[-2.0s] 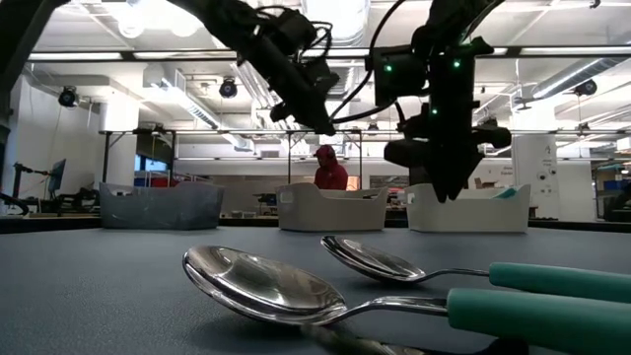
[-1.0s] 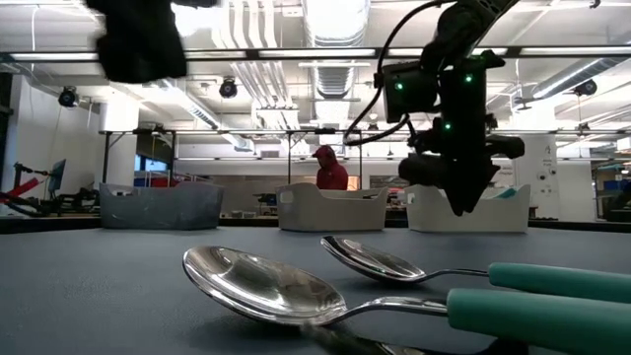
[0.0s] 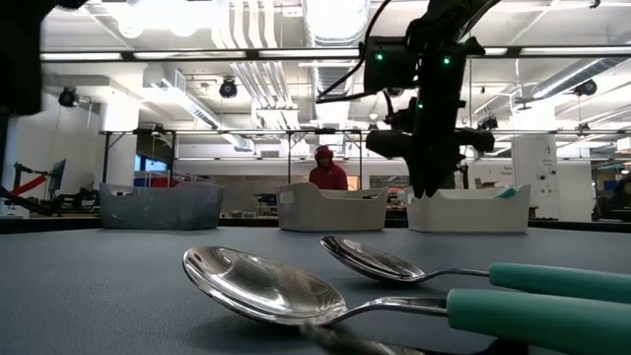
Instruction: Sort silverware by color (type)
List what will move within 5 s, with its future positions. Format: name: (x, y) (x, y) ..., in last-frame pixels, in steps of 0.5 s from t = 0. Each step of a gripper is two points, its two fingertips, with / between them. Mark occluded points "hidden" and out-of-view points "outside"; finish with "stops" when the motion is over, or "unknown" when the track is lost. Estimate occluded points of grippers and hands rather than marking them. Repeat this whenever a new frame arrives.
robot's left gripper: (35, 110)/(40, 108) outside outside outside outside outside outside outside outside outside outside
robot's right gripper: (421, 195)/(429, 194) (399, 182)/(407, 182) (384, 170)/(392, 170) (370, 154)/(377, 155) (363, 148)/(371, 150) stops

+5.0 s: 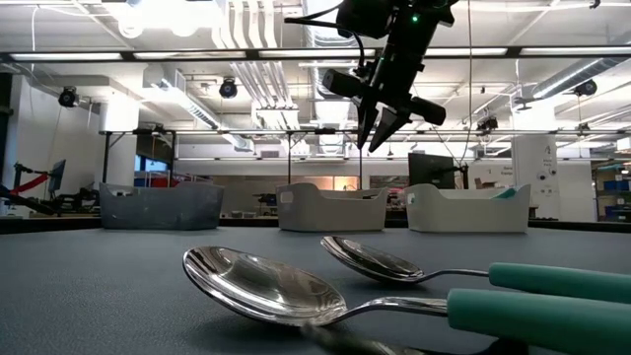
gray-handled spoon: hidden hidden hidden (101, 65) (119, 99) (141, 141) (149, 179) (148, 196) stops
robot's left gripper: outside outside outside (84, 56)/(84, 56) (163, 111)/(163, 111) (171, 146)/(171, 146) (167, 159)/(172, 157) (190, 147)/(194, 143) (178, 116)/(180, 107) outside outside

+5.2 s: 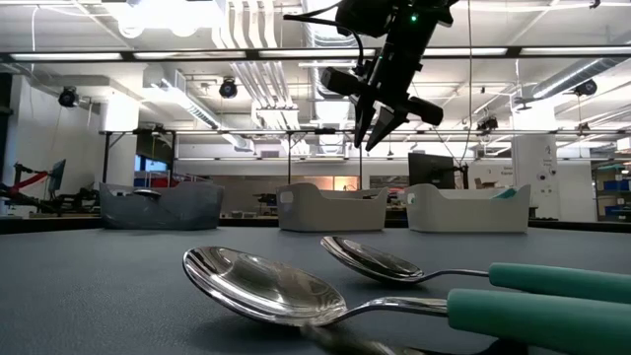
teal-handled spoon: hidden hidden hidden hidden hidden hidden hidden hidden (64, 122) (211, 92) (254, 74)
robot's left gripper: outside outside outside outside outside outside outside outside outside (206, 99)/(210, 95) (254, 81)/(260, 76)

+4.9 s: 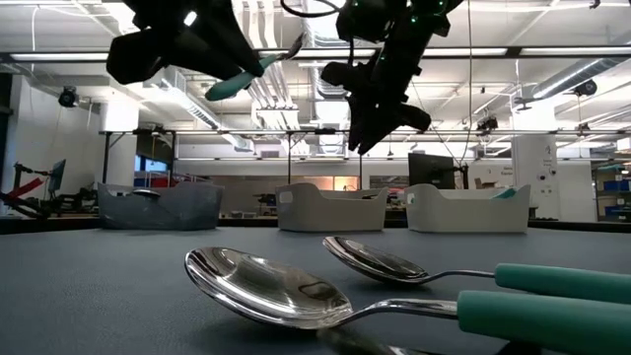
teal-handled spoon: (252, 73) (258, 78) (275, 89) (305, 106) (335, 90) (339, 77) (331, 87) (331, 89) (333, 87) (340, 90) (382, 106)
robot's left gripper: (253, 79)/(258, 74) (259, 88)/(265, 84) (270, 95)/(276, 91) (293, 121)/(298, 118) (348, 83)/(350, 77) (329, 81)/(332, 77) (331, 90)/(333, 86) (329, 95)/(331, 92) (332, 91)/(334, 87) (332, 91)/(335, 86) (335, 90)/(341, 73)
robot's right gripper: (354, 150)/(361, 153) (332, 116)/(338, 121) outside outside (379, 38)/(383, 42) (359, 33)/(362, 37) (340, 63)/(351, 76) (339, 72)/(351, 85) (330, 86)/(342, 96) (333, 87)/(334, 88) (380, 111)/(382, 111)

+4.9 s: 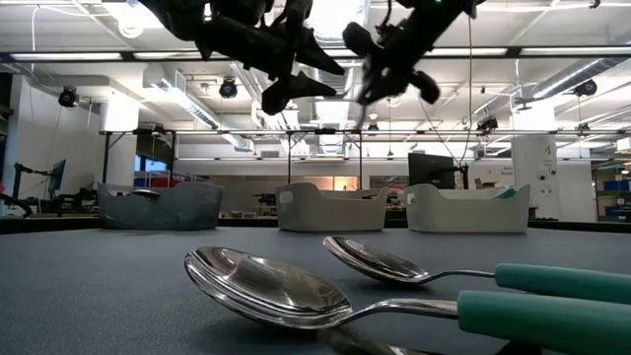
teal-handled spoon: (364, 99) (453, 135) (480, 174) (496, 197) stops
robot's left gripper: (335, 90)/(341, 73) (335, 90)/(341, 74) (333, 93)/(340, 77) (332, 95)/(339, 80) (330, 100)/(336, 87) (330, 100)/(336, 87) (339, 79)/(344, 61) (347, 63)/(351, 41) stops
robot's right gripper: (359, 103)/(361, 104) (457, 139)/(458, 138) (470, 167)/(469, 166) (478, 162)/(483, 158) (503, 125)/(510, 128) outside outside outside outside outside outside

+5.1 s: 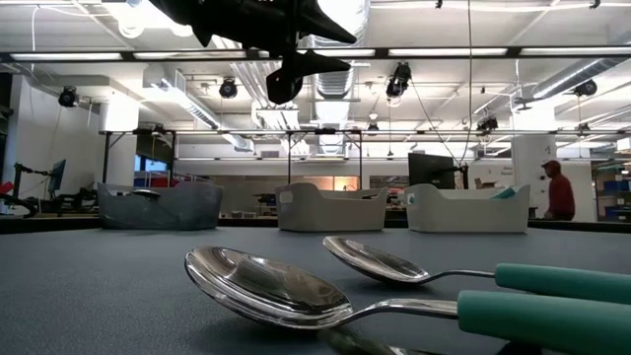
dark blue-handled spoon: hidden hidden hidden hidden (486, 148) (402, 133) (357, 145) (350, 167) hidden hidden hidden
robot's left gripper: (348, 63)/(353, 41) (348, 63)/(353, 41) (349, 62)/(353, 40) (346, 51)/(349, 29) (331, 50)/(334, 32) (308, 69)/(313, 56) (297, 69)/(302, 59) (292, 67)/(298, 57) (296, 67)/(301, 56) (302, 65)/(304, 50) (303, 61)/(304, 45)
robot's right gripper: outside outside outside outside (426, 142)/(426, 142) (348, 113)/(348, 113) (344, 126)/(344, 126) (337, 158)/(337, 158) (336, 159)/(338, 159) (356, 127)/(360, 131) (508, 121)/(509, 128)

